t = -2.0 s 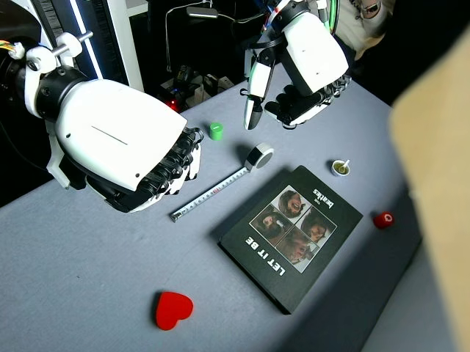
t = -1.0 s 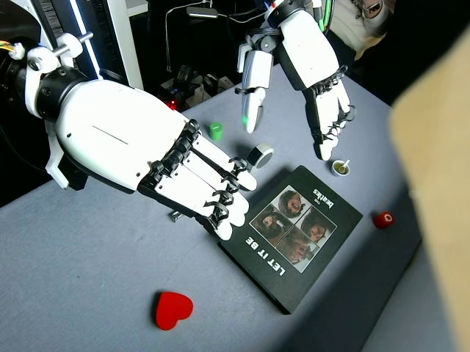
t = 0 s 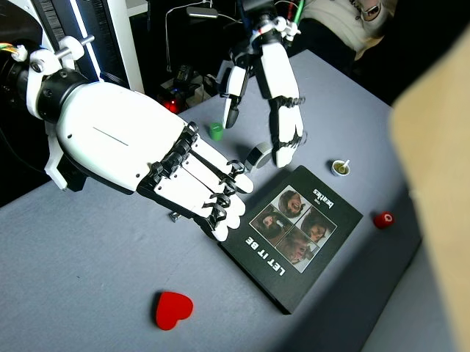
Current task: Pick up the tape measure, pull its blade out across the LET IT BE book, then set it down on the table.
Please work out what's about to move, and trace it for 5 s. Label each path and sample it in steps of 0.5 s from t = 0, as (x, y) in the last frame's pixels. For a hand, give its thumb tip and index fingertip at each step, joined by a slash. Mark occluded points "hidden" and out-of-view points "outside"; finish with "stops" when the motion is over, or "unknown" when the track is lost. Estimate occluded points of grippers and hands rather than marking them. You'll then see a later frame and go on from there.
grey tape measure: (259, 156) (259, 156) (259, 156) (259, 156) (259, 156) (258, 156) (257, 155) (254, 155) (268, 154) (313, 158) (340, 158)
left robot hand: (174, 155)/(250, 189) (174, 156)/(250, 191) (173, 156)/(249, 191) (173, 156)/(250, 191) (173, 156)/(250, 191) (173, 156)/(250, 191) (174, 156)/(250, 191) (174, 156)/(250, 190) (184, 160)/(250, 193) (217, 185)/(258, 215) (256, 206)/(282, 223)
right robot hand: (227, 127)/(280, 166) (236, 133)/(276, 174) (245, 137)/(280, 174) (245, 138)/(278, 173) (246, 141)/(276, 174) (246, 143)/(274, 174) (247, 145)/(269, 173) (249, 148)/(262, 169) (265, 146)/(275, 167) (309, 147)/(322, 172) (334, 151)/(345, 172)

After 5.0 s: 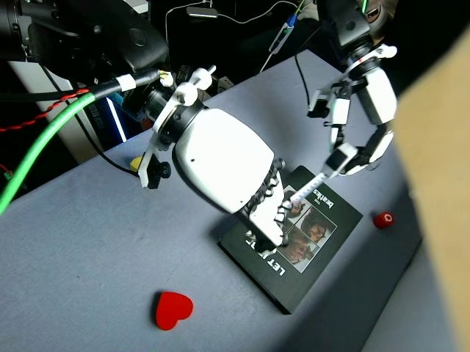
grey tape measure: (340, 158) (353, 158) stops
left robot hand: (256, 206)/(282, 223) (281, 216)/(302, 238) (295, 220)/(322, 244) (306, 219)/(333, 237) (308, 219)/(334, 234) (305, 222)/(329, 235) (305, 223)/(329, 236) (305, 223)/(328, 236) (305, 223)/(316, 230) (298, 231)/(308, 238) (285, 243)/(296, 250)
right robot hand: (334, 151)/(345, 172) (345, 150)/(362, 170) stops

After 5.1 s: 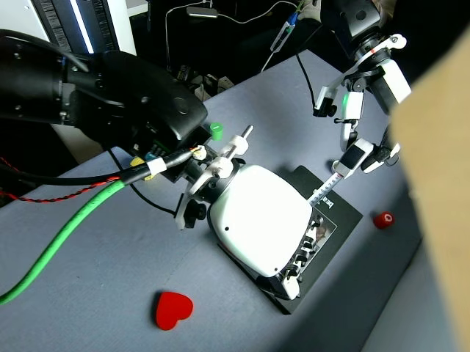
grey tape measure: (354, 156) (353, 156) (354, 156) (355, 156) (357, 156) (359, 155) (361, 154) (366, 155) (372, 157) (374, 156) (377, 155)
left robot hand: (283, 245)/(293, 252) (262, 272)/(273, 279) (241, 294)/(252, 301) (221, 313)/(233, 321) (208, 325)/(220, 333) (210, 319)/(230, 334) (227, 274)/(271, 323) (251, 196)/(327, 282) (256, 166)/(343, 245) (254, 168)/(336, 251) (252, 170)/(330, 257)
right robot hand: (344, 150)/(364, 170) (343, 150)/(364, 170) (343, 150)/(364, 170) (344, 150)/(365, 170) (345, 149)/(366, 170) (347, 148)/(368, 169) (350, 147)/(372, 167) (356, 147)/(377, 166) (362, 148)/(382, 167) (365, 148)/(384, 165) (368, 147)/(386, 164)

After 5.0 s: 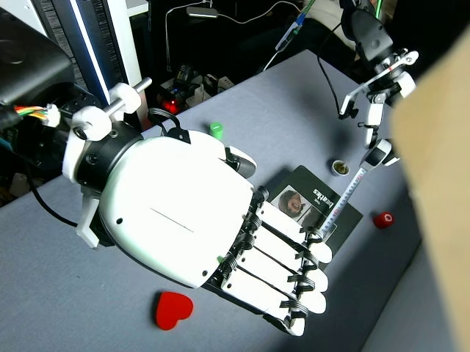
grey tape measure: (377, 155) (366, 158) (366, 158) (369, 158) (366, 153) (343, 128) (321, 118) (307, 122) (299, 133) (302, 144) (306, 153)
left robot hand: (252, 170)/(330, 257) (250, 169)/(329, 254) (250, 168)/(328, 254) (250, 167)/(326, 253) (249, 166)/(326, 250) (248, 166)/(324, 249) (245, 168)/(323, 246) (244, 170)/(321, 249) stops
right robot hand: (368, 147)/(386, 164) (356, 149)/(374, 166) (358, 149)/(375, 166) (360, 150)/(377, 167) (358, 144)/(378, 164) (334, 120)/(354, 141) (314, 111)/(331, 129) (299, 115)/(316, 132) (292, 126)/(307, 142) (296, 136)/(315, 151) (303, 142)/(328, 157)

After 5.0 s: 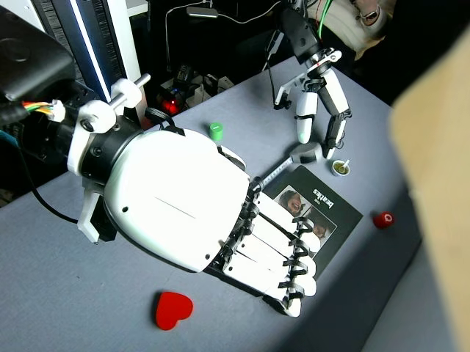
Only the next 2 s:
left robot hand: (242, 170)/(318, 248) (242, 168)/(317, 246) (239, 173)/(302, 238) (227, 194)/(245, 206) (224, 194)/(242, 203)
right robot hand: (303, 142)/(328, 157) (322, 139)/(371, 156) (343, 137)/(393, 147) (298, 146)/(318, 133) (283, 155)/(300, 141)

